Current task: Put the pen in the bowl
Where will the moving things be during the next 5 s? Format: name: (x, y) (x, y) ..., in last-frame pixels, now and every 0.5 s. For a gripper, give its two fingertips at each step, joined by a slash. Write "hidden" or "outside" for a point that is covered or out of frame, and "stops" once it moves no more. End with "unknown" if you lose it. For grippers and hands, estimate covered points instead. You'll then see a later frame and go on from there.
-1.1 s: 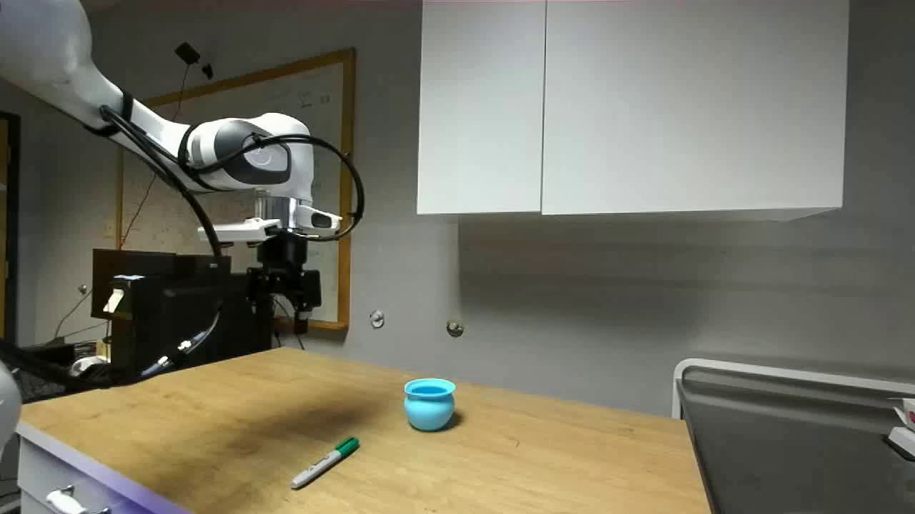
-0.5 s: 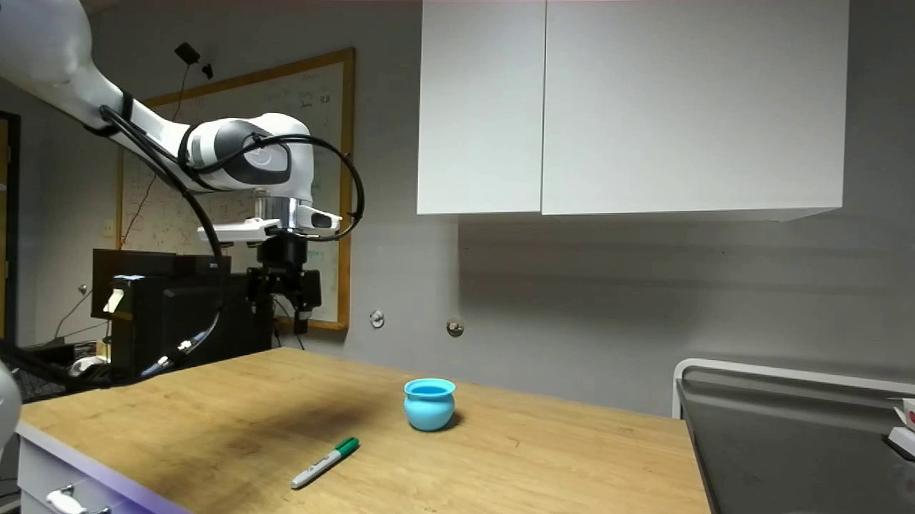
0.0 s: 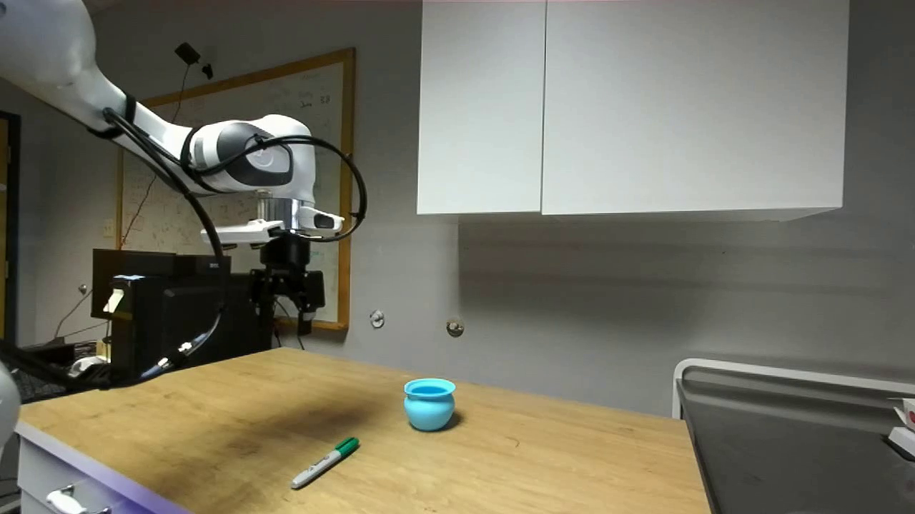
green-capped marker: (326, 463) (326, 463) (326, 463) (326, 463) (326, 463) (326, 463) (327, 465) (336, 450) (348, 409) (365, 357) (395, 333)
gripper: (304, 335)/(268, 329) (327, 349)/(292, 342) (352, 381)/(315, 370) (354, 421)/(313, 409) (357, 447)/(314, 434) (361, 461)/(320, 448) (355, 464)/(337, 458) (355, 457)/(344, 454) (367, 405)/(357, 403) (385, 350)/(376, 349) (412, 323)/(404, 324)

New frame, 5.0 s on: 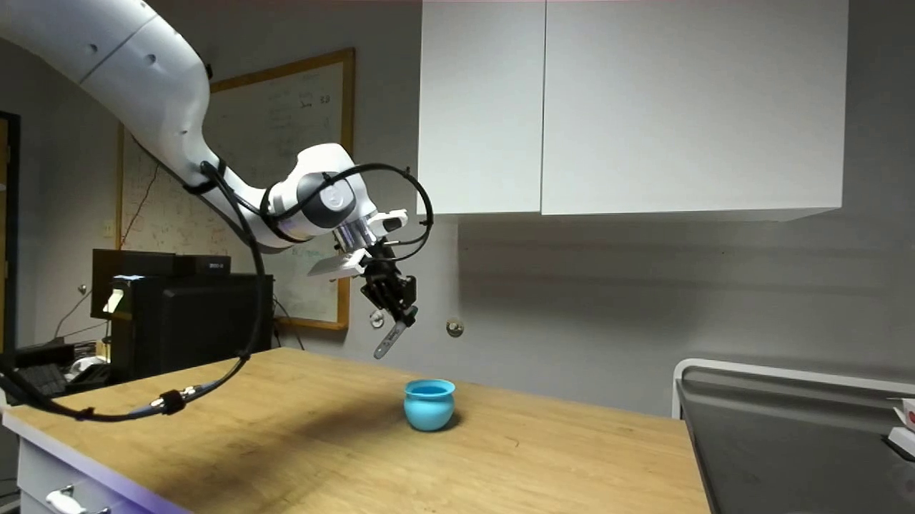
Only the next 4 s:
green-capped marker: (395, 333) (412, 343) (430, 353) (446, 362) (451, 366) (456, 369) (453, 376) (447, 384) (440, 391)
gripper: (412, 323)/(404, 324) (433, 327)/(426, 328) (446, 342)/(439, 342) (460, 355)/(454, 355) (472, 357)/(465, 357) (471, 361)/(465, 360) (464, 360)/(456, 359) (456, 346)/(436, 344) (429, 347)/(406, 342)

